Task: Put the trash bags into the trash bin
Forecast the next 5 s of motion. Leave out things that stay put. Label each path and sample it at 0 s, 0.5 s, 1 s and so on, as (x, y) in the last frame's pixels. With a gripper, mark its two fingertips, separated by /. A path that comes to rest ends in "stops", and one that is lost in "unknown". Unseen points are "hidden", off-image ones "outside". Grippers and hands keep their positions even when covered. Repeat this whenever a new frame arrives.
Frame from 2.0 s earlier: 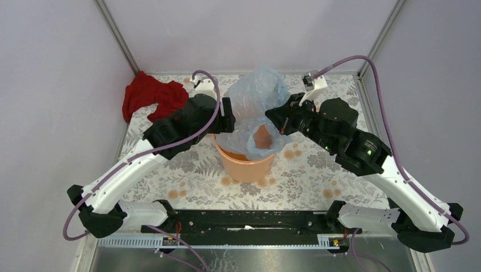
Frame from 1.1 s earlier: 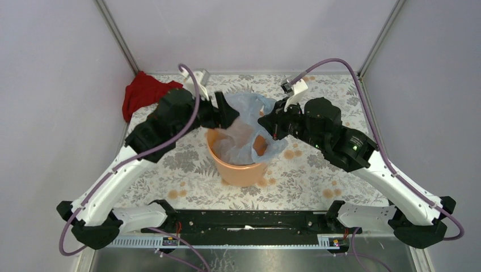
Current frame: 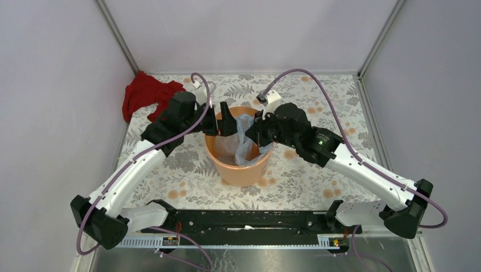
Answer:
translucent blue trash bag: (242, 141) (250, 139) (258, 137) (260, 136) stops
orange plastic trash bin: (241, 147) (250, 146) (258, 145) stops
robot's left gripper: (225, 126)/(242, 127) (202, 132)/(220, 132) (229, 133)/(238, 132) (217, 125)/(233, 127) (257, 114)/(267, 112) (257, 105)/(265, 103) (261, 102)/(263, 101) (255, 107)/(255, 107) (252, 112)/(255, 111) (265, 126)/(273, 126) (257, 117)/(265, 116)
robot's right gripper: (246, 132)/(246, 132) (251, 127)/(251, 127) (252, 126)/(252, 126) (253, 125)/(253, 125) (253, 125)/(253, 125) (252, 126)/(252, 126) (251, 127)/(251, 127) (254, 132)/(267, 126) (266, 129)/(266, 129) stops

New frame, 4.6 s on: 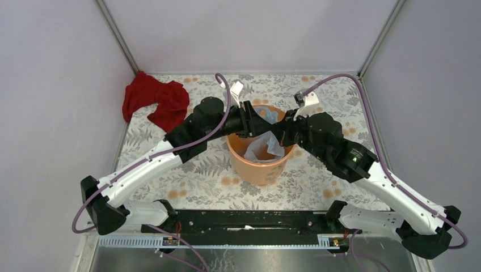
robot's left gripper: (267, 125)/(272, 125) (258, 115)/(266, 115) (263, 115)/(271, 114) (268, 117)/(268, 117) (222, 112)/(222, 112) (213, 130)/(213, 130) (203, 149)/(203, 149) (209, 156)/(209, 156) (210, 148)/(210, 148) stops
robot's right gripper: (270, 126)/(270, 126) (268, 129)/(268, 129) (268, 129)/(268, 129) (271, 127)/(271, 127) (308, 128)/(308, 128) (322, 140)/(322, 140) (325, 157)/(325, 157) (307, 156)/(309, 157) (296, 154)/(313, 154) (292, 135)/(315, 131) (286, 115)/(303, 115)

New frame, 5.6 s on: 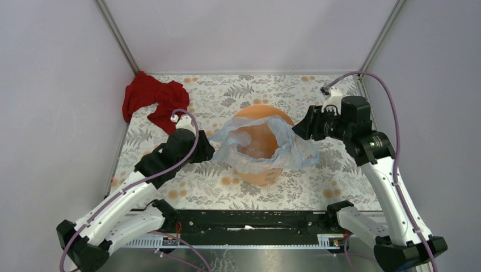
translucent blue trash bag: (262, 145) (261, 144) (260, 144) (260, 142) (260, 130) (260, 133) (259, 133) (259, 132) (262, 133) (259, 135) (259, 137)
robot's left gripper: (202, 150)/(213, 149) (184, 127)/(206, 126) (221, 123)/(239, 130) (222, 118)/(229, 120) (223, 106)/(227, 106) (221, 131)/(226, 131) (198, 131)/(219, 129) (183, 128)/(204, 123) (211, 152)/(220, 148) (214, 155)/(214, 155) (214, 167)/(214, 167)
robot's right gripper: (292, 129)/(300, 128) (293, 128)/(293, 128) (294, 128)/(294, 128) (299, 124)/(299, 124) (299, 115)/(299, 115) (298, 129)/(298, 129) (308, 125)/(325, 127) (296, 148)/(313, 146) (293, 147)/(304, 145) (298, 151)/(298, 151) (301, 167)/(301, 167)

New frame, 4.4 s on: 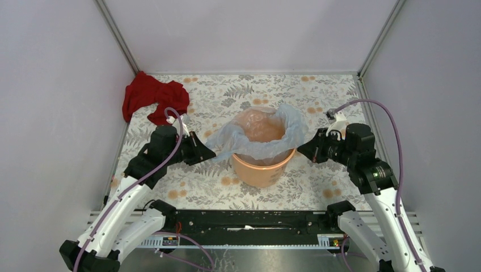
translucent blue trash bag: (259, 135) (259, 137) (258, 139) (257, 146) (259, 144) (260, 145) (260, 147) stops
robot's left gripper: (215, 154)/(215, 154) (214, 167)/(214, 167) (207, 161)/(207, 161) (204, 165)/(204, 165) (212, 173)/(212, 173) (219, 165)/(219, 165) (219, 162)/(219, 162) (223, 160)/(223, 160) (226, 164)/(226, 164) (227, 168)/(227, 168) (226, 169)/(226, 169)
robot's right gripper: (298, 148)/(298, 148) (300, 167)/(300, 167) (305, 165)/(305, 165) (307, 169)/(307, 169) (300, 174)/(300, 174) (292, 166)/(300, 168) (297, 130)/(312, 133) (286, 141)/(292, 142) (283, 140)/(290, 141) (296, 143)/(310, 146) (285, 155)/(295, 158)

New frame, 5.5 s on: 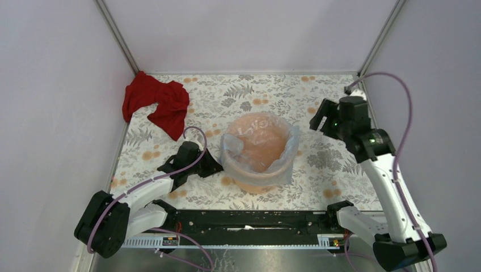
robot's right gripper: (311, 122)/(330, 128) (249, 142)/(264, 134) (254, 161)/(266, 156) (248, 170)/(264, 164) (247, 168)/(266, 161) (253, 155)/(274, 148) (248, 168)/(262, 163) (258, 165)/(266, 163) (245, 156)/(252, 155) (246, 154)/(263, 149) (262, 150)/(278, 147)

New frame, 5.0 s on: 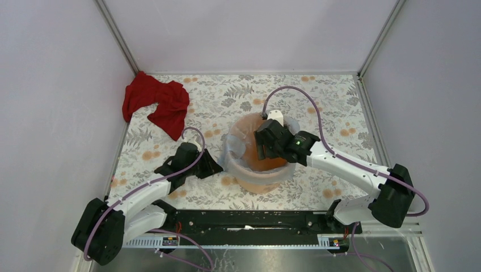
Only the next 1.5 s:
robot's left gripper: (218, 170)/(222, 169) (209, 168)/(222, 161) (179, 122)/(196, 118) (146, 97)/(168, 101)
robot's right gripper: (260, 151)/(277, 147) (248, 149)/(269, 144) (285, 126)/(307, 117) (327, 121)/(348, 112)

